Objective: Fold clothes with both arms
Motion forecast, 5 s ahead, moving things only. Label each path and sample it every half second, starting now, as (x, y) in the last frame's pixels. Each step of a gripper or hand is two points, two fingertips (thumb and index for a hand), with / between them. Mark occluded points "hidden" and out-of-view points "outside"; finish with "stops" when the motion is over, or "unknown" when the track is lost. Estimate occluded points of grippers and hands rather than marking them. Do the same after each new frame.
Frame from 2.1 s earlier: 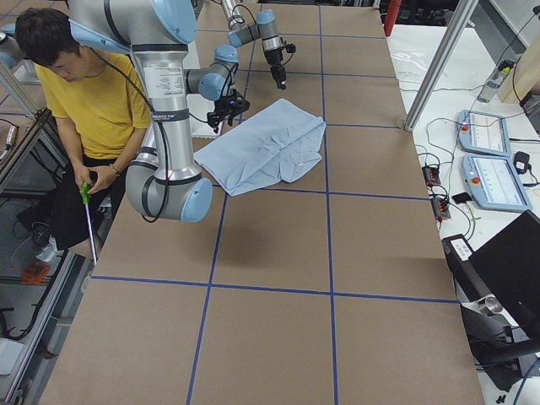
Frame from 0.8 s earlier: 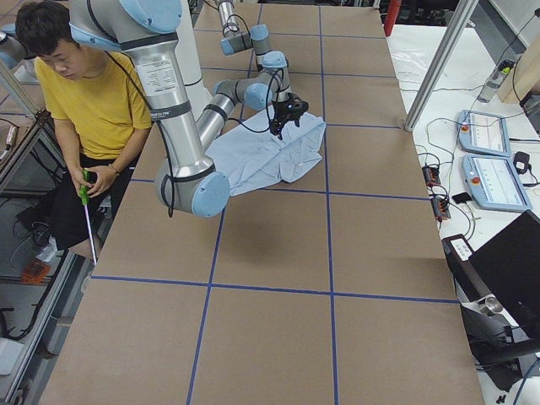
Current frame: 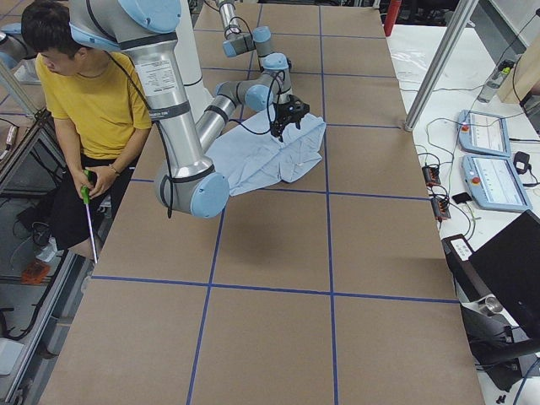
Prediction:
light blue shirt: (265, 148) (288, 136) (310, 125) stops
robot's left gripper: (279, 103)/(279, 103) (310, 93)/(310, 93) (354, 89)/(354, 89) (363, 87)/(367, 89) (351, 69)/(355, 70) (338, 59)/(341, 60) (334, 59)/(337, 60) stops
robot's right gripper: (298, 130)/(282, 141) (297, 131)/(282, 143) (297, 130)/(281, 142) (293, 125)/(279, 137) (287, 113)/(278, 126) (275, 109)/(276, 123) (272, 113)/(278, 124) (268, 119)/(276, 127) (264, 121)/(272, 129) (263, 122)/(271, 130) (262, 128)/(271, 135)

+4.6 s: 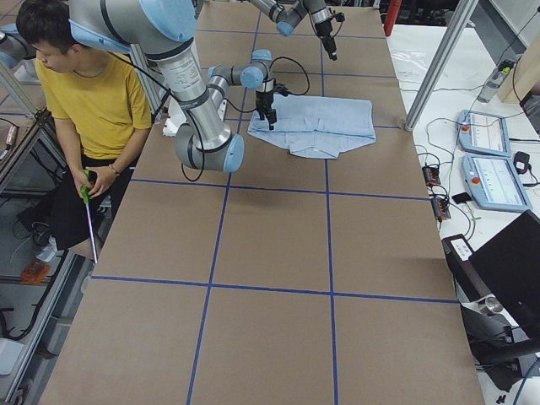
robot's right gripper: (263, 123)/(271, 130) (262, 130)/(271, 138) (265, 142)/(275, 149) (267, 148)/(278, 155) (281, 128)/(289, 136) (286, 129)/(294, 137) (290, 132)/(298, 140) (299, 147)/(308, 156) (292, 131)/(292, 145) (280, 120)/(266, 131) (269, 121)/(253, 129)

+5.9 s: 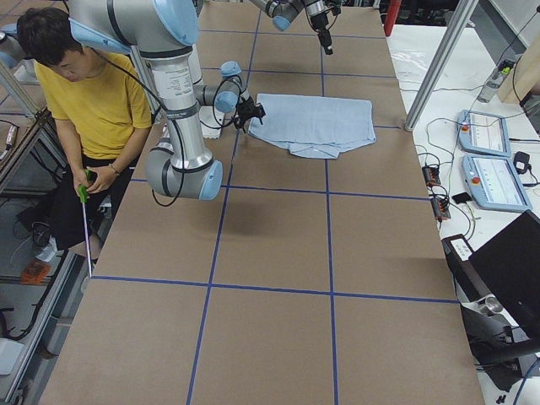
robot's left gripper: (328, 55)/(331, 55) (328, 55)/(331, 55) (328, 54)/(331, 55) (328, 54)/(331, 55) (328, 54)/(331, 55) (316, 67)/(320, 67) (280, 89)/(284, 90) (262, 95)/(266, 98) (259, 97)/(263, 99) stops
robot's right gripper: (261, 125)/(246, 132) (262, 125)/(248, 133) (262, 126)/(248, 134) (261, 127)/(251, 132) (260, 127)/(259, 127) (262, 124)/(262, 124) (261, 126)/(260, 126) stops

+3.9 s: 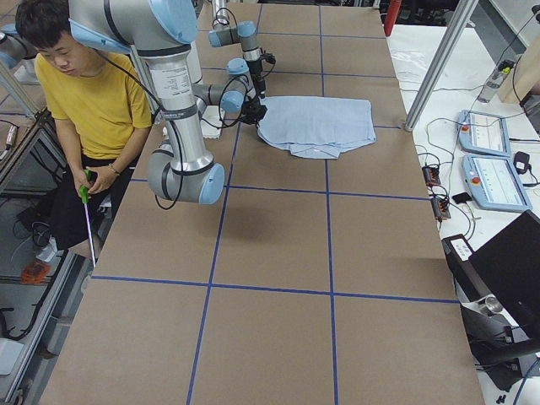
green-handled reacher stick: (88, 218) (86, 222) (85, 226) (87, 224) (92, 215) (94, 212) (95, 212) (97, 211) (96, 209) (94, 205) (91, 203)
hand on the left: (89, 186)/(81, 197) (90, 185)/(81, 195) (91, 184)/(81, 193) (92, 184)/(82, 192) (93, 185)/(85, 194) (94, 184)/(86, 193) (94, 183)/(87, 192) (94, 182)/(87, 190) (93, 178)/(86, 186) (91, 173)/(83, 182) (87, 169)/(78, 178)
hand on the right: (87, 169)/(88, 193) (88, 169)/(89, 194) (89, 170)/(90, 195) (89, 171)/(92, 195) (89, 172)/(93, 194) (90, 174)/(95, 194) (93, 176)/(97, 194) (95, 178)/(100, 194) (96, 180)/(99, 193) (98, 181)/(96, 191) (99, 182)/(94, 189)
robot's left gripper: (259, 96)/(263, 99) (257, 98)/(261, 100) (257, 98)/(260, 101) (259, 100)/(259, 100) (257, 94)/(257, 94) (251, 71)/(251, 71) (273, 73)/(273, 73) (312, 78)/(312, 78) (329, 89)/(329, 89) (338, 92)/(338, 92) (343, 91)/(343, 91)
robot's right gripper: (258, 127)/(258, 128) (258, 128)/(257, 128) (257, 128)/(257, 128) (257, 128)/(257, 128) (255, 126)/(255, 126) (251, 113)/(250, 114) (276, 105)/(276, 106) (314, 111)/(313, 112) (334, 124)/(334, 124) (340, 128)/(340, 128) (344, 129)/(344, 129)

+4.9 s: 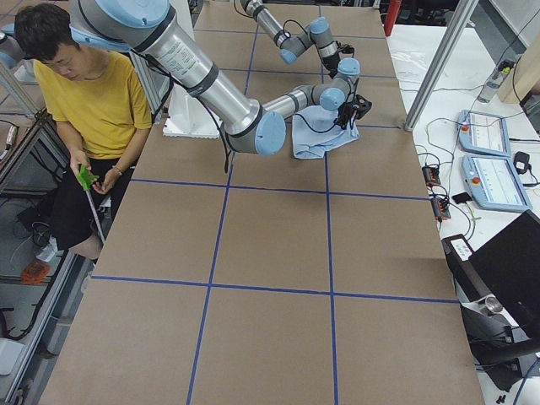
green-handled reacher stick: (92, 202) (85, 207) (78, 212) (79, 212) (89, 207) (89, 207) hidden hidden hidden hidden hidden
hand on the left: (89, 169)/(80, 178) (79, 171)/(70, 181) (70, 173)/(60, 183) (72, 173)/(62, 183) (87, 170)/(78, 179) (86, 171)/(77, 179) outside outside outside outside outside
robot's left gripper: (343, 91)/(343, 91) (346, 90)/(347, 90) (348, 83)/(353, 85) (344, 74)/(346, 78) (342, 42)/(339, 47) (332, 18)/(328, 23) (323, 2)/(319, 8) outside/(313, 1) stops
robot's right gripper: (344, 129)/(344, 129) (349, 126)/(345, 130) (362, 125)/(352, 137) (363, 151)/(356, 166) (356, 185)/(351, 205) (346, 232)/(345, 257) (328, 262)/(330, 291) (326, 256)/(330, 285) (324, 251)/(328, 279) (324, 243)/(329, 271) (324, 240)/(329, 268)

